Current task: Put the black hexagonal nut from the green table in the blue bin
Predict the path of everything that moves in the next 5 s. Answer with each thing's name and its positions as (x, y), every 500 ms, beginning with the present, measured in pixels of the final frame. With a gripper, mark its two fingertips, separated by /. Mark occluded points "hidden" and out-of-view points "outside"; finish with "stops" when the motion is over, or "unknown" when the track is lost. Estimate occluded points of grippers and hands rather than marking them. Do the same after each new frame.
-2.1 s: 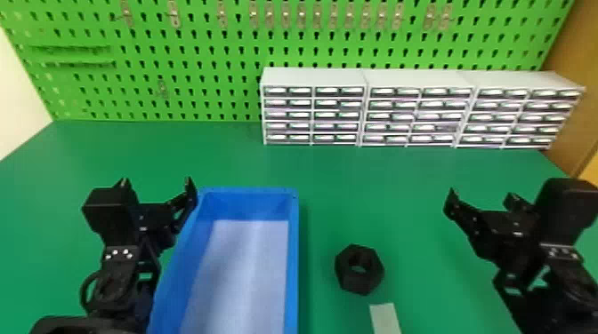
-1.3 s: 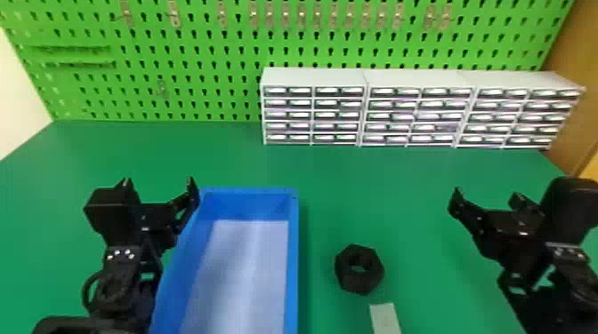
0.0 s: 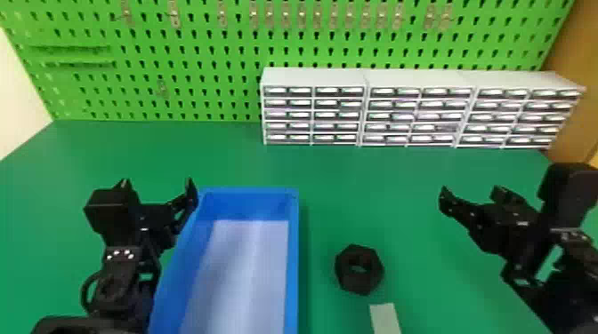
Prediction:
robot's right gripper: (443, 186)/(489, 186) (436, 193)/(477, 188) (431, 203)/(467, 192) (417, 217)/(448, 201) (407, 228)/(434, 209) (404, 236)/(429, 217) (402, 239)/(427, 219) (401, 241)/(426, 221) (403, 243)/(428, 224) (390, 251)/(414, 231) (376, 250)/(400, 230)

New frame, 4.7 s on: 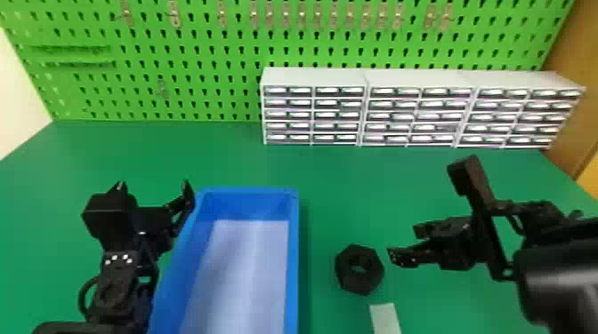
black hexagonal nut: (359, 270) (359, 270) (359, 270) (359, 270) (359, 270) (359, 270) (359, 270) (360, 273) (361, 276) (364, 278) (370, 276)
robot's right gripper: (386, 251)/(410, 231) (371, 252)/(394, 232) (363, 252)/(386, 231) (358, 254)/(380, 233) (350, 257)/(373, 237) (354, 260)/(376, 240) (353, 260)/(375, 239) (353, 259)/(374, 237) (359, 266)/(380, 245) (362, 273)/(379, 256) (370, 273)/(377, 267)

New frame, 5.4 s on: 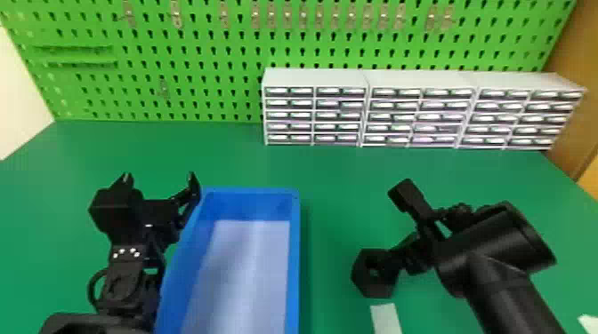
black hexagonal nut: (376, 273) (379, 253) (382, 230) (356, 217) (330, 204) (300, 214) (270, 229) (247, 244) (234, 257) (229, 266) (229, 269)
robot's right gripper: (376, 269)/(383, 262) (380, 246)/(387, 240) (383, 222)/(391, 216) (369, 191)/(377, 185) (331, 192)/(338, 186) (297, 202)/(305, 195) (269, 216)/(277, 208) (240, 239)/(248, 229) (236, 248)/(253, 228) (241, 254)/(267, 221) (268, 225)/(296, 199)

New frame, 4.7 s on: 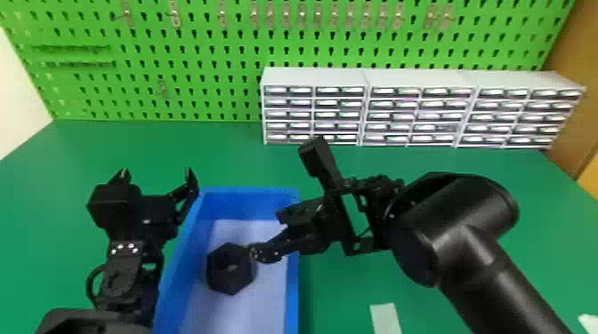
robot's left gripper: (126, 171)/(186, 170) (127, 172)/(186, 171) (127, 173)/(186, 171) (127, 173)/(187, 171) (129, 174)/(188, 172) (131, 175)/(190, 174) (133, 176)/(192, 175) (136, 181)/(194, 179) stops
robot's right gripper: (247, 249)/(273, 218) (293, 202)/(322, 179) (352, 160)/(388, 140) (379, 143)/(424, 133) (403, 144)/(455, 143) (408, 174)/(462, 173) (402, 198)/(456, 196) (401, 198)/(455, 196) (403, 202)/(457, 201) (404, 202)/(457, 201) (409, 201)/(463, 200)

